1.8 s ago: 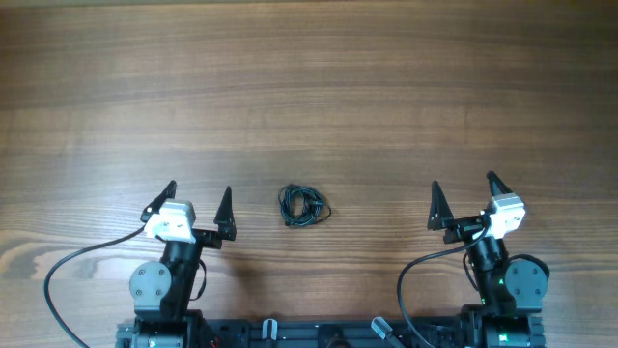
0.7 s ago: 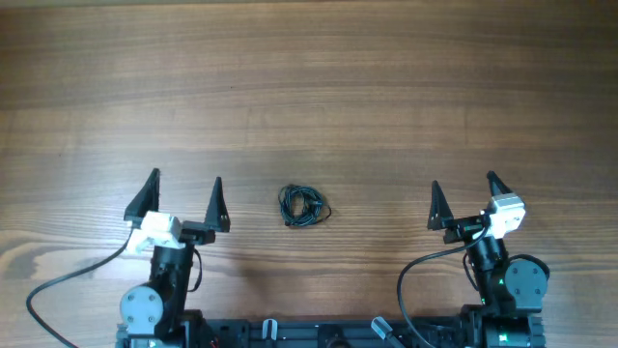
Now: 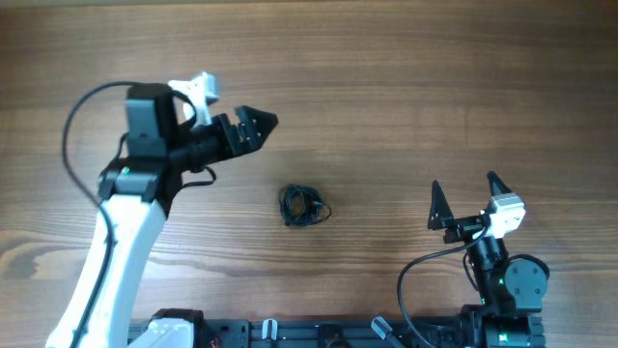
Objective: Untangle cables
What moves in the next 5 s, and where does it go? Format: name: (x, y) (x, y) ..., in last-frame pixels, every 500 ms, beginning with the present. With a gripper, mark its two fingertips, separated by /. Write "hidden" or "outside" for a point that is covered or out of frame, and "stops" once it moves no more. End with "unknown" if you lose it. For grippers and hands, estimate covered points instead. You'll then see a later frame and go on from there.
black cable bundle: (303, 206) (303, 206) (313, 208) (307, 188) (301, 167) (300, 158) (293, 152) (302, 151) (308, 164) (307, 176) (313, 161)
robot's left gripper: (242, 128)/(275, 119) (272, 199)/(309, 194) (294, 216)/(304, 212) (280, 171)/(281, 172) (280, 168)/(281, 168) (289, 151)/(289, 151) (271, 156)/(271, 156) (277, 156)/(277, 156) (284, 155)/(285, 155) (290, 171)/(290, 171) (236, 159)/(272, 149)
robot's right gripper: (436, 181)/(488, 173) (436, 181)/(488, 173) (436, 181)/(488, 173) (436, 181)/(488, 173) (435, 179)/(443, 186) (389, 166)/(410, 159) (300, 198)/(323, 169) (300, 172)/(302, 171) (296, 168)/(315, 158) (308, 169)/(309, 168) (322, 145)/(324, 146)

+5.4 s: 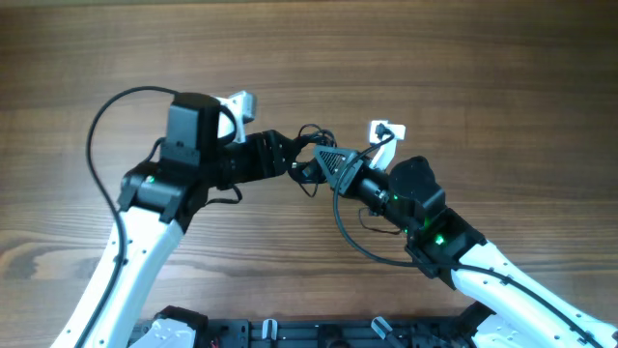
black cable bundle: (313, 159) (299, 159) (285, 163) (304, 168) (287, 161) (280, 169) (289, 171) (302, 173) (303, 166) (268, 135) (279, 130)
robot's left gripper: (273, 153)/(298, 148) (245, 132)/(246, 132) (268, 148)/(269, 149) (290, 156)/(291, 157) (273, 146)/(274, 146) (271, 147)/(272, 148) (290, 166)/(291, 166) (272, 152)/(308, 169) (299, 162)/(314, 161) (251, 133)/(252, 132) (283, 145)/(283, 143)
robot's right gripper: (317, 149)/(319, 150) (315, 151)/(334, 145) (308, 154)/(315, 150) (312, 145)/(313, 145) (331, 156)/(353, 162) (304, 163)/(327, 154) (308, 188)/(316, 165) (313, 172)/(314, 171) (318, 161)/(319, 161) (294, 196)/(317, 177) (272, 184)/(301, 163)

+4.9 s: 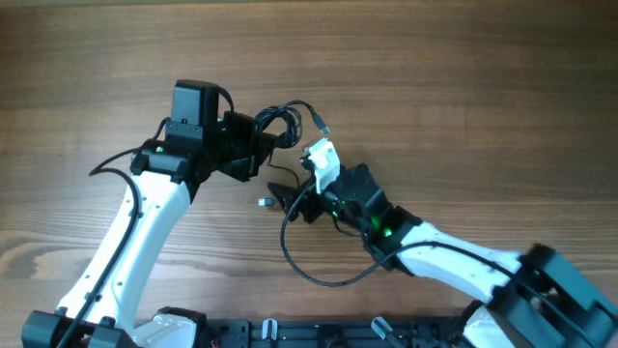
black cable bundle: (280, 130) (275, 130) (283, 142) (303, 154) (309, 160) (311, 164) (308, 159) (309, 155) (297, 145) (287, 136) (287, 131)
robot's left gripper: (277, 142)/(277, 141) (263, 138)/(264, 136) (286, 149)/(287, 148) (298, 160)/(300, 160) (298, 160)/(300, 160) (307, 170)/(309, 170) (303, 164)/(305, 164) (305, 162)/(306, 162) (304, 163)/(306, 163) (273, 149)/(273, 147) (288, 155)/(287, 153)
robot's right gripper: (271, 184)/(301, 161) (285, 186)/(285, 186) (319, 143)/(319, 142) (324, 126)/(325, 126) (318, 133)/(319, 132) (327, 116)/(327, 115) (322, 132)/(323, 132) (321, 134)/(322, 134) (314, 124)/(345, 122) (323, 169)/(356, 176) (293, 178)/(317, 167)

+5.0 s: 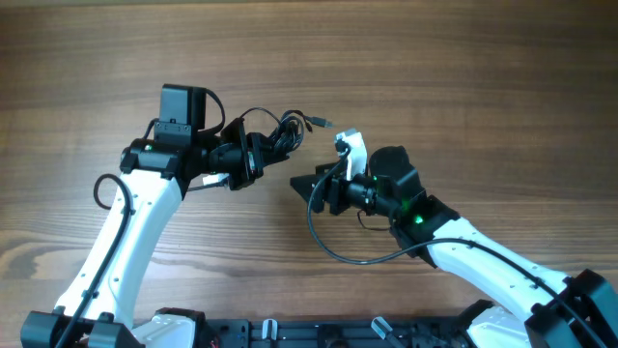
black cable bundle: (287, 131) (288, 131) (293, 134) (290, 132) (278, 130) (279, 149) (280, 168) (282, 168) (287, 156) (304, 164) (320, 163)
robot's left gripper: (288, 155)/(287, 153) (288, 155)/(288, 153) (292, 157)/(291, 155) (296, 159)/(296, 157) (263, 131)/(264, 130) (254, 153)/(255, 152) (265, 176)/(267, 176) (261, 157)/(262, 156) (274, 141)/(275, 141) (300, 152)/(301, 152) (322, 154)/(323, 155)
robot's right gripper: (293, 181)/(317, 170) (310, 152)/(311, 173) (288, 140)/(286, 155) (293, 151)/(293, 152) (374, 164)/(374, 164) (354, 151)/(372, 138) (292, 194)/(305, 162) (294, 190)/(294, 190) (293, 154)/(293, 154) (301, 153)/(301, 153) (306, 148)/(329, 156)

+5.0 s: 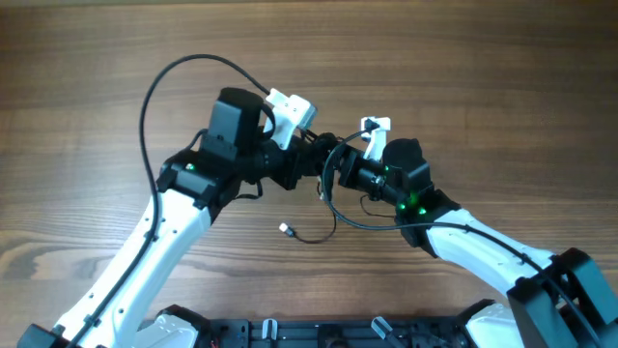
black cable bundle: (321, 162) (300, 156) (293, 156) (289, 158) (289, 155) (294, 170) (302, 191) (305, 196) (305, 196) (312, 180) (322, 160)
robot's left gripper: (320, 153)/(321, 153) (267, 136)/(280, 136) (263, 119)/(283, 117) (276, 112)/(289, 116) (283, 104)/(283, 104) (294, 119)/(294, 119) (314, 153)/(314, 153) (316, 161)/(317, 161) (319, 164)/(319, 164) (322, 165)/(324, 169) (279, 144)/(311, 151)
robot's right gripper: (305, 148)/(329, 156) (339, 148)/(361, 154) (341, 149)/(366, 149) (352, 152)/(383, 158) (351, 158)/(381, 164) (326, 168)/(344, 156) (317, 170)/(331, 150) (321, 162)/(335, 145) (315, 169)/(329, 152) (323, 138)/(323, 138) (342, 126)/(343, 126)

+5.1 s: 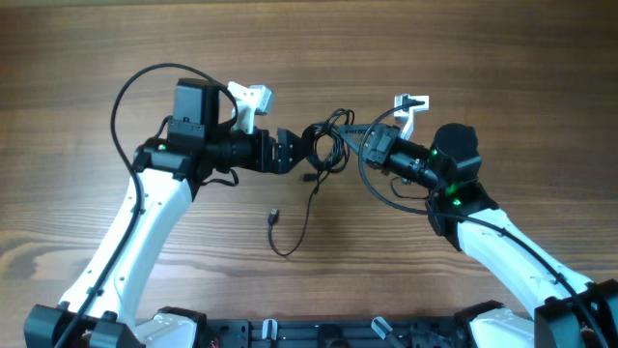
black cable bundle: (323, 156) (338, 150) (352, 144) (349, 141) (326, 138) (325, 140) (332, 144) (320, 142) (305, 141) (310, 155) (315, 166)
robot's left gripper: (277, 142)/(311, 149) (307, 143)/(319, 145) (295, 148)/(295, 148) (268, 142)/(291, 143) (273, 143)/(305, 146) (283, 154)/(326, 162) (306, 154)/(326, 161) (297, 151)/(298, 151) (297, 158)/(298, 158) (301, 159)/(301, 160) (307, 168)/(307, 168)
robot's right gripper: (340, 129)/(340, 130) (337, 134)/(337, 134) (375, 118)/(375, 118) (369, 124)/(370, 124) (327, 127)/(327, 127) (347, 131)/(347, 132) (340, 139)/(340, 140) (343, 148)/(344, 150) (322, 134)/(341, 142) (322, 140)/(339, 150) (336, 146)/(336, 146)

